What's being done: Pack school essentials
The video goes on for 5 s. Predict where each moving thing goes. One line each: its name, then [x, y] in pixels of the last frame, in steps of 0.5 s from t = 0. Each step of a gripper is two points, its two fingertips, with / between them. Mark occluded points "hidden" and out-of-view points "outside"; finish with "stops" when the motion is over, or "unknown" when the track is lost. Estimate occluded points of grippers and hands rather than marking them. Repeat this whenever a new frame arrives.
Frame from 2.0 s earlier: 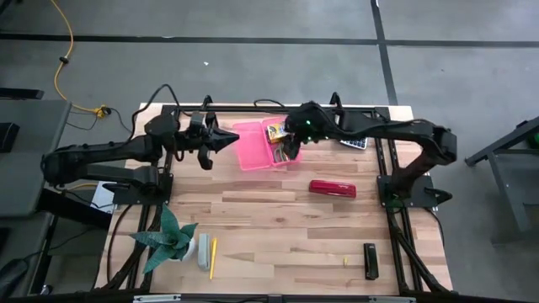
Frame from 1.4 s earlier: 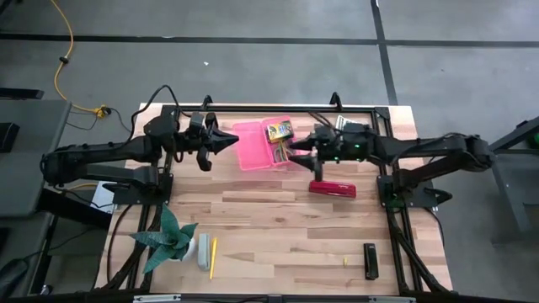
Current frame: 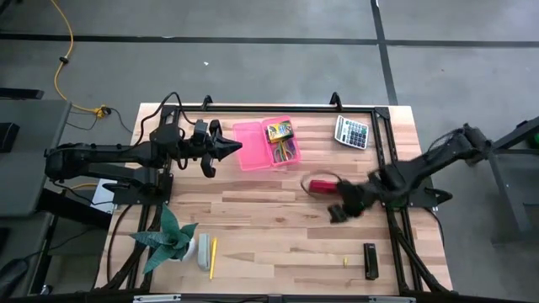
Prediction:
small yellow eraser cap: [345, 261] [345, 261] hidden hidden hidden [287, 167] hidden hidden hidden hidden [286, 146]
robot's right gripper: [332, 222]/[340, 219] [344, 259]/[355, 260] [340, 262]/[352, 263] [343, 264]/[348, 264] [341, 239]/[341, 239] [293, 179]/[293, 179] [286, 154]/[286, 154] [284, 145]/[284, 145] [288, 150]/[289, 148] [287, 152]/[290, 145] [294, 162]/[293, 153]

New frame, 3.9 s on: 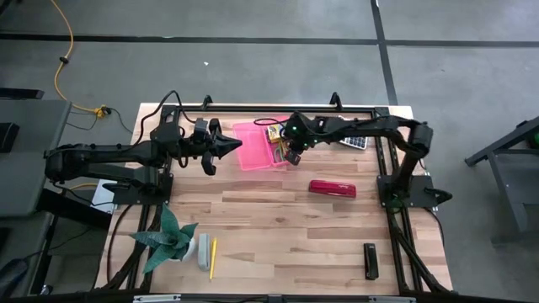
yellow pen: [212, 258] [212, 258] [212, 258] [212, 258] [212, 258] [212, 258] [212, 258] [212, 258] [212, 258] [212, 259] [223, 254]
robot's left gripper: [242, 143]/[242, 143] [242, 143]/[242, 143] [243, 148]/[243, 148] [243, 149]/[243, 149] [243, 171]/[245, 175] [217, 220]/[222, 224] [212, 236]/[217, 239] [211, 238]/[217, 242] stops
robot's right gripper: [289, 148]/[290, 147] [287, 151]/[290, 144] [290, 161]/[290, 153] [296, 166]/[295, 156] stops

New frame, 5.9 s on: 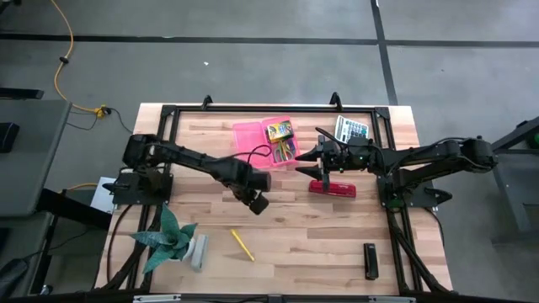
yellow pen: [243, 245] [243, 245] [243, 245] [244, 243] [249, 220] [251, 169] [250, 153] [257, 153] [266, 156] [277, 156] [292, 150]
robot's left gripper: [249, 202]/[249, 202] [241, 228]/[238, 233] [248, 239]/[239, 250] [246, 239]/[240, 246] [246, 226]/[245, 227] [258, 176]/[258, 176] [252, 154]/[252, 154] [265, 158]/[265, 158] [275, 162]/[275, 162] [274, 159]/[274, 160] [247, 141]/[247, 149]
robot's right gripper: [295, 168]/[295, 159] [295, 169]/[295, 160] [295, 165]/[295, 157] [295, 164]/[295, 156] [295, 164]/[296, 156] [295, 164]/[295, 156] [295, 161]/[295, 153] [282, 161]/[282, 154] [270, 156]/[270, 149] [270, 154]/[270, 153] [290, 144]/[290, 144]

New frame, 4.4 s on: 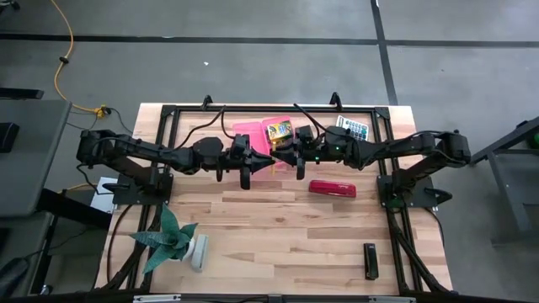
yellow pen: [274, 157] [289, 151] [291, 148] [284, 145] [278, 143] [274, 143] stops
robot's left gripper: [274, 160]/[274, 160] [253, 145]/[255, 153] [236, 139]/[236, 147] [236, 144]/[236, 145] stops
robot's right gripper: [270, 153]/[270, 153] [287, 145]/[287, 145] [292, 145]/[293, 145] [292, 146]/[292, 146] [275, 135]/[275, 135] [269, 137]/[269, 137] [269, 141]/[270, 141] [269, 139]/[275, 137] [291, 146]/[294, 139] [311, 157]/[310, 147] [311, 157]/[310, 147]

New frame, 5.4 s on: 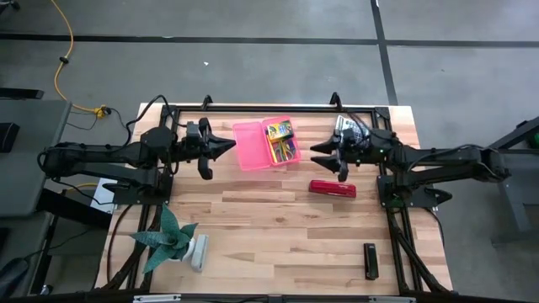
black stapler: [371, 261] [371, 261] [371, 261] [371, 261] [371, 261] [347, 238] [302, 176] [301, 154] [287, 146] stops
robot's right gripper: [311, 158]/[310, 149] [344, 221]/[352, 217] [364, 244]/[375, 242] [364, 250]/[379, 249] [364, 252]/[375, 251] [343, 235]/[346, 233] [300, 165]/[301, 163] [303, 152]/[303, 149] [282, 136]/[284, 134] [279, 137]/[281, 136] [277, 141]/[281, 140]

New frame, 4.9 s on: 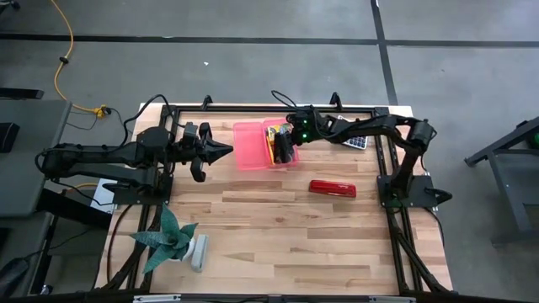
pink pencil case: [265, 145] [265, 145] [265, 145] [263, 148] [261, 151] [259, 154] [255, 159] [256, 159] [262, 153] [265, 149] [265, 149]
yellow crayon box: [280, 132] [280, 132] [280, 132] [279, 137] [278, 143] [277, 148] [274, 155] [274, 155] [281, 147] [285, 142] [285, 142]
small scissors: hidden [282, 151] [282, 151] [279, 156] [275, 161] [272, 165] [268, 172] [268, 172] [276, 165] [280, 160] [280, 160]
yellow pen: [270, 147] [270, 147] [269, 147] [266, 151] [263, 155] [261, 159] [257, 164] [257, 164] [264, 157] [269, 152] [269, 152]
black stapler: [283, 148] [284, 147] [283, 149] [280, 154] [276, 160] [273, 165] [269, 173] [269, 173] [276, 164] [281, 159] [281, 159]
robot's left gripper: [233, 149]/[233, 149] [233, 148]/[233, 148] [233, 146]/[233, 146] [233, 143]/[233, 143] [233, 142]/[233, 142] [233, 143]/[233, 143] [233, 141]/[233, 141] [233, 141]/[233, 141] [233, 141]/[233, 141] [230, 133]/[230, 133] [245, 158]/[245, 158]
robot's right gripper: [277, 141]/[280, 140] [285, 136]/[292, 132] [292, 128]/[298, 123] [286, 136]/[286, 136] [288, 148]/[288, 148] [281, 148]/[281, 148] [285, 147]/[285, 147] [288, 150]/[288, 150] [294, 136]/[294, 136] [294, 123]/[294, 123] [304, 142]/[304, 142]

